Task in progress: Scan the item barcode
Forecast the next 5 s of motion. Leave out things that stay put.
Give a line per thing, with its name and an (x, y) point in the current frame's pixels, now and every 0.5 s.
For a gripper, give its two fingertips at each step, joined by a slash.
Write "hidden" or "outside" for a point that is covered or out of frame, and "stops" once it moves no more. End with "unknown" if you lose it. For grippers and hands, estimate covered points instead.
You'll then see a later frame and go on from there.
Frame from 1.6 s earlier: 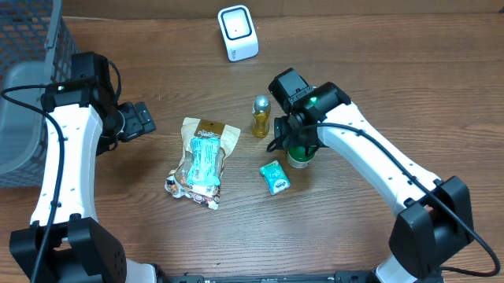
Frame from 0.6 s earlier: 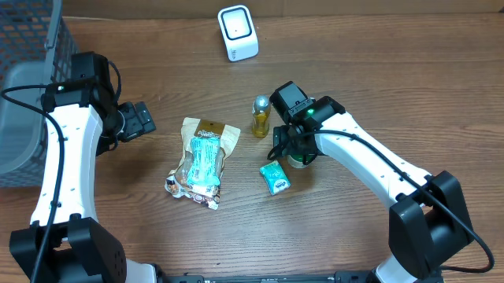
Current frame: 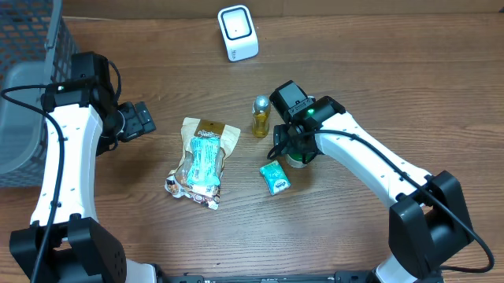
white jar with green lid: (300, 153) (301, 153) (301, 153) (302, 153) (301, 153) (301, 153) (300, 153) (301, 153) (301, 153) (303, 148) (306, 141)
robot's right gripper: (284, 146)/(315, 145) (284, 148)/(315, 147) (291, 151)/(321, 151) (294, 151)/(320, 151) (291, 152)/(320, 151) (290, 150)/(318, 150) (289, 150)/(318, 150) (289, 151)/(317, 151) (292, 152)/(316, 151) (293, 151)/(315, 151) (295, 136)/(318, 138)

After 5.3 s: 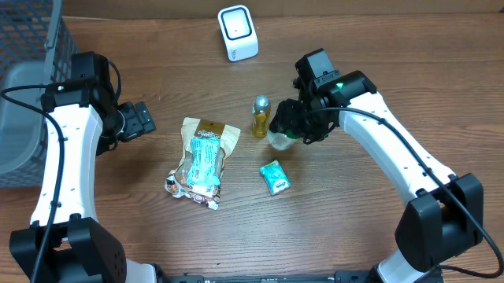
white jar with green lid: (285, 135) (283, 157) (281, 169) (279, 174) (275, 170) (273, 170) (273, 170) (280, 165) (290, 160) (299, 142) (313, 82)
robot's right gripper: (275, 130)/(296, 134) (272, 157)/(293, 165) (268, 163)/(289, 176) (269, 167)/(288, 185) (266, 163)/(283, 183) (264, 162)/(281, 183) (264, 162)/(281, 183) (263, 163)/(280, 184) (275, 161)/(293, 179) (291, 135)/(313, 141) (295, 67)/(322, 64)

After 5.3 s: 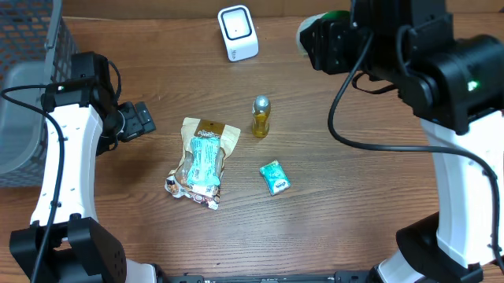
white jar with green lid: (324, 34) (290, 7) (265, 13) (245, 17) (236, 14) (232, 11) (230, 10) (230, 6) hidden (404, 60) (396, 99)
robot's right gripper: (310, 39)/(341, 35) (278, 9)/(305, 2) (251, 9)/(274, 2) (237, 22)/(256, 16) (228, 15)/(247, 9) (226, 19)/(244, 14) (225, 15)/(242, 9) (235, 11)/(253, 8) outside (380, 30)/(402, 40) (388, 97)/(410, 105)

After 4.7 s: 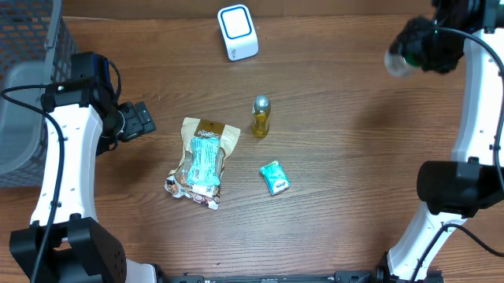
white jar with green lid: (404, 60) (392, 116) (386, 132) stops
robot's right gripper: (396, 60)/(420, 69) (379, 115)/(401, 123) (374, 126)/(398, 136) (371, 125)/(407, 138) (329, 103)/(365, 111) (282, 160)/(317, 157) (274, 172)/(307, 166) (281, 172)/(281, 172) (270, 179)/(273, 178) (249, 176)/(251, 175) (226, 170)/(226, 170)

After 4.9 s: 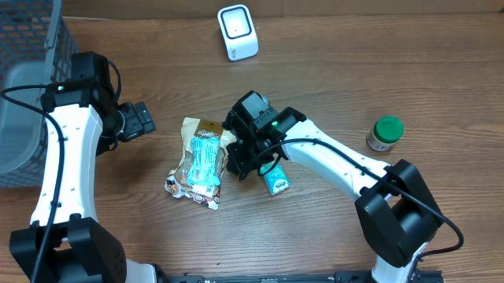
robot's right gripper: (229, 169)/(229, 169) (220, 179)/(220, 179) (226, 179)/(226, 179) (227, 178)/(227, 178) (227, 176)/(227, 176) (228, 174)/(228, 174) (230, 172)/(230, 172) (230, 170)/(230, 170) (238, 154)/(242, 152) (257, 172)/(269, 167) (268, 183)/(279, 178)

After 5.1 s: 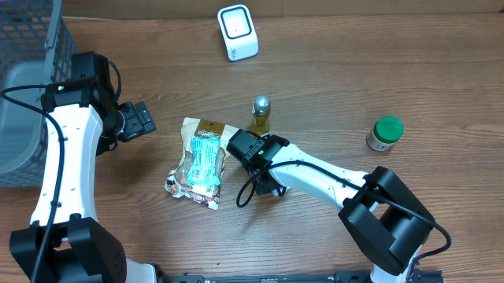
small teal tissue pack: (275, 178) (262, 178) (240, 177) (230, 176) (228, 177) (226, 177) (226, 175) (228, 174) (234, 171) stops
robot's right gripper: (271, 181)/(278, 178) (259, 179)/(259, 179) (220, 179)/(220, 179) (233, 179)/(233, 179) (232, 173)/(232, 173) (226, 175)/(226, 175) (224, 174)/(232, 173) (225, 174)/(233, 173) (238, 167)/(244, 168) (238, 166)/(247, 168) (233, 168)/(247, 170)

